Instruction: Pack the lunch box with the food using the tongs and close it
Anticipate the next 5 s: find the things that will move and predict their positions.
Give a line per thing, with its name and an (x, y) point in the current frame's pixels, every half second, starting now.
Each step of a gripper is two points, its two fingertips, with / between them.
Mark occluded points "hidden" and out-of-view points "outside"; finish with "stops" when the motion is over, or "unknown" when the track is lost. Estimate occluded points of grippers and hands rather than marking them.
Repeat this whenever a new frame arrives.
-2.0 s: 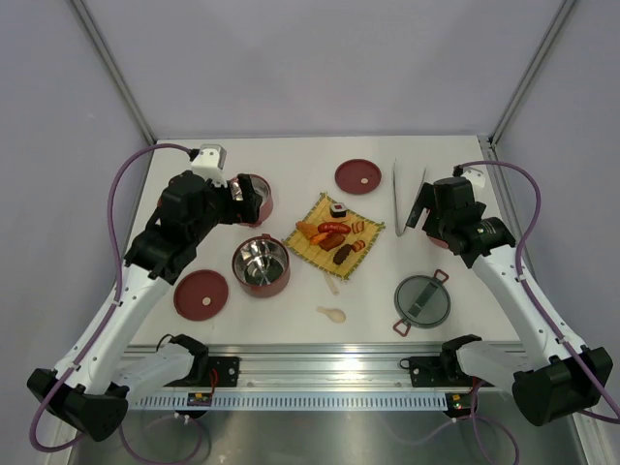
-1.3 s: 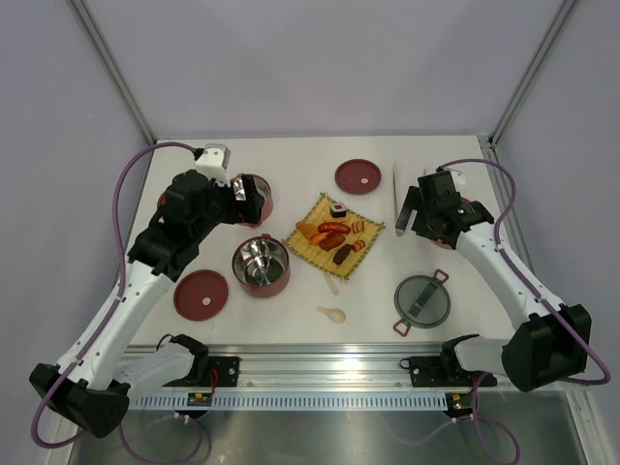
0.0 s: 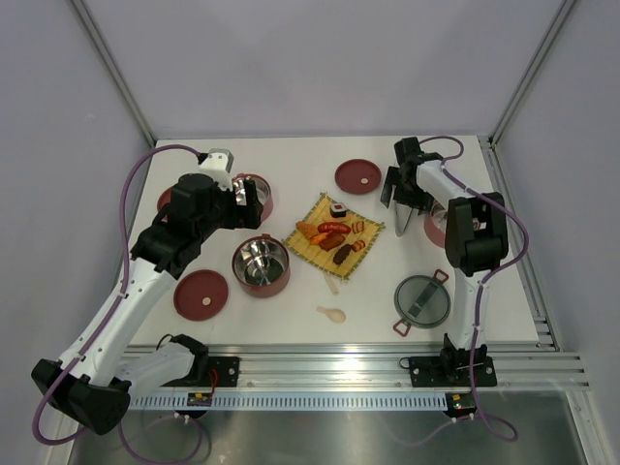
metal tongs: (405, 198) (403, 196) (399, 197) (396, 202) (392, 213) (388, 226) (381, 228) (365, 217) (356, 212) stops
robot's left gripper: (226, 203)/(262, 206) (226, 205)/(261, 208) (223, 205)/(259, 207) (215, 199)/(253, 200) (210, 198)/(248, 196) (212, 200)/(250, 196) stops
robot's right gripper: (390, 207)/(418, 213) (388, 203)/(415, 209) (401, 207)/(405, 208) (401, 186)/(406, 187) (389, 225)/(396, 226) (381, 235)/(391, 235) (375, 237)/(385, 237) (359, 222)/(373, 221) (350, 217)/(367, 216) (346, 217)/(362, 215) (349, 216)/(361, 215)

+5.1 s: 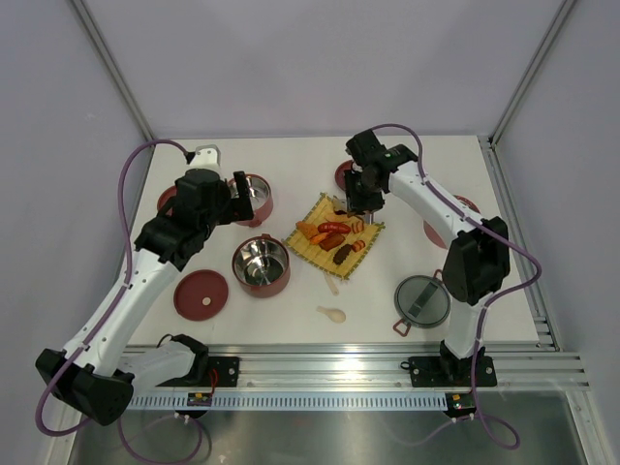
metal tongs: (353, 209) (360, 198) (418, 194) (452, 219) (447, 217) (437, 216) (429, 215) (423, 207) (381, 224) (372, 231) (367, 234)
sushi roll piece: (340, 207) (348, 189) (409, 180) hidden hidden hidden (418, 216) (418, 218) hidden hidden hidden
pink steel container with handles: (449, 223) (449, 223) (449, 223) (449, 223) (447, 221) (438, 218) (428, 216) stops
robot's right gripper: (350, 215)/(362, 214) (359, 203)/(371, 201) (412, 197)/(424, 200) (446, 232)/(458, 237) (436, 229)/(447, 234) (421, 226)/(432, 230) (420, 222)/(439, 228) (415, 205)/(424, 207) (373, 231)/(386, 231) (366, 238)/(382, 237) (364, 241)/(380, 239)

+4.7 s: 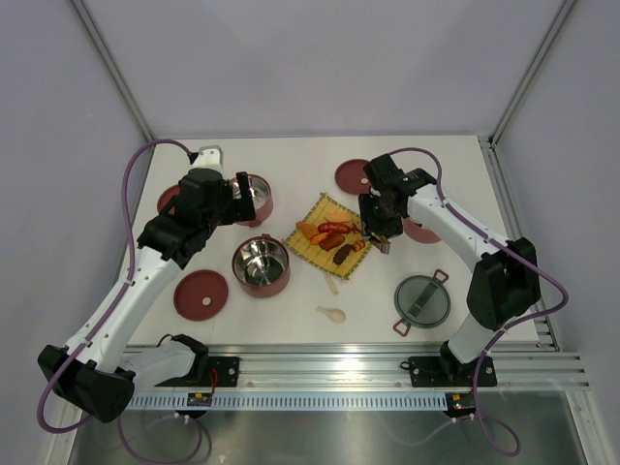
metal tongs: (369, 234) (365, 234) (365, 232) (365, 229) (379, 217) (399, 207) (436, 211) (435, 212) (426, 215) (390, 240) (372, 252)
striped bacon piece: (357, 227) hidden hidden hidden hidden hidden hidden hidden (433, 225) hidden hidden
robot's right gripper: (365, 239)/(381, 238) (360, 241)/(376, 238) (366, 240)/(377, 238) (365, 237)/(376, 235) (365, 223)/(376, 221) (400, 209)/(411, 209) (438, 221)/(449, 223) (433, 219)/(451, 221) (416, 216)/(428, 217) (374, 244)/(388, 242) (369, 261)/(385, 256)

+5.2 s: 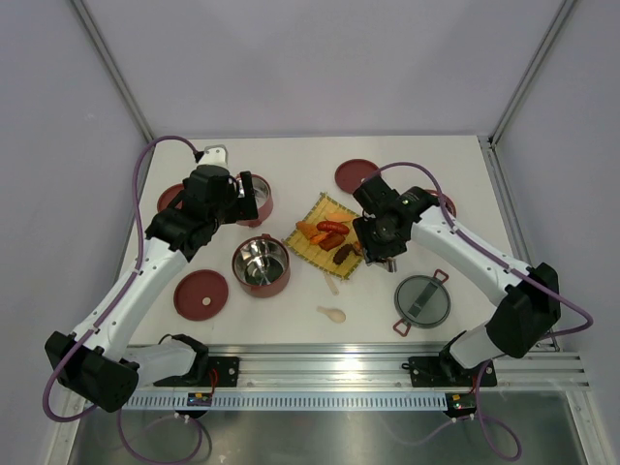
metal tongs: (372, 253) (371, 253) (371, 243) (374, 224) (430, 212) (431, 215) (428, 212) (422, 210) (398, 209) (398, 212) (370, 231)
orange striped shrimp: (358, 247) (358, 247) (359, 246) hidden hidden hidden hidden (437, 217) (437, 217) hidden hidden
robot's left gripper: (216, 206)/(252, 202) (216, 206)/(253, 202) (215, 210)/(252, 206) (214, 210)/(251, 205) (215, 210)/(251, 205) (224, 218)/(259, 216) (235, 221)/(270, 221) (255, 220)/(289, 224) (272, 219)/(306, 218) (279, 224)/(312, 219) (269, 222)/(303, 215)
robot's right gripper: (369, 262)/(385, 257) (368, 260)/(384, 254) (368, 256)/(379, 252) (373, 229)/(385, 226) (429, 216)/(441, 218) (427, 220)/(440, 223) (423, 220)/(440, 223) (417, 210)/(431, 212) (386, 211)/(399, 212) (391, 216)/(405, 218) (363, 237)/(376, 236)

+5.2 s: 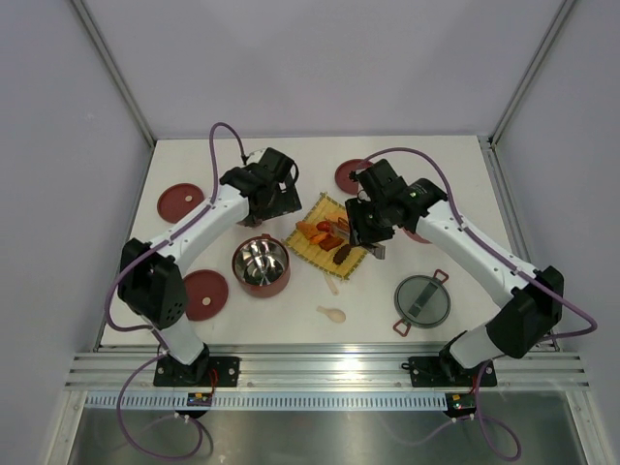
metal tongs: (356, 240) (341, 235) (332, 234) (327, 234) (330, 227) (323, 228) (298, 254) (300, 256) (328, 238) (361, 241) (355, 256)
orange fried chicken drumstick: (307, 230) (307, 230) (307, 230) (306, 230) (304, 218) (291, 216) (265, 248) (274, 273) stops
robot's left gripper: (259, 220)/(292, 210) (239, 215)/(270, 199) (232, 217)/(263, 200) (231, 217)/(262, 201) (204, 213)/(235, 194) (193, 209)/(225, 191) (186, 206)/(217, 186) (186, 206)/(218, 186) (188, 206)/(219, 186) stops
robot's right gripper: (352, 244)/(365, 242) (333, 240)/(346, 235) (327, 240)/(341, 234) (327, 242)/(338, 236) (330, 236)/(338, 233) (318, 230)/(326, 226) (297, 263)/(307, 255) (298, 264)/(306, 258) (320, 233)/(327, 229) (355, 254)/(368, 253) (347, 263)/(365, 264)

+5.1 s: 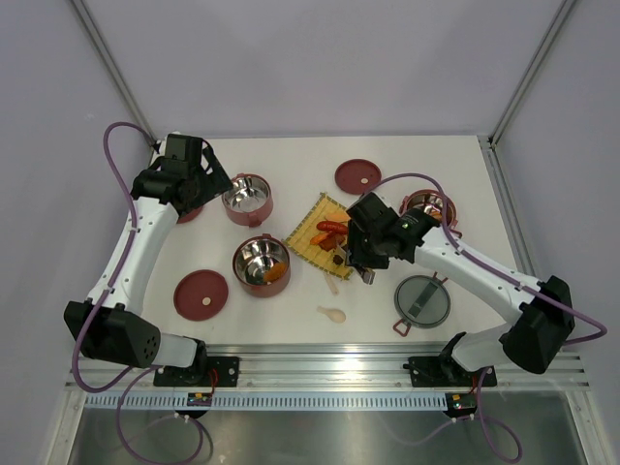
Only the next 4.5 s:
metal tongs: (354, 260) (355, 261) (353, 265) (356, 259) (331, 228) (279, 203) (260, 202) (272, 202) (330, 190) (361, 222)
dark brown sea cucumber: (342, 254) (345, 250) (344, 250) (345, 243) (316, 207) (262, 190) (243, 195) (246, 202) stops
robot's right gripper: (347, 264)/(364, 265) (347, 267)/(363, 268) (348, 270)/(361, 271) (352, 267)/(363, 267) (327, 231)/(338, 230) (274, 208)/(284, 206) (258, 211)/(268, 209) (259, 208)/(275, 203) (339, 188)/(355, 187) (355, 226)/(371, 225)

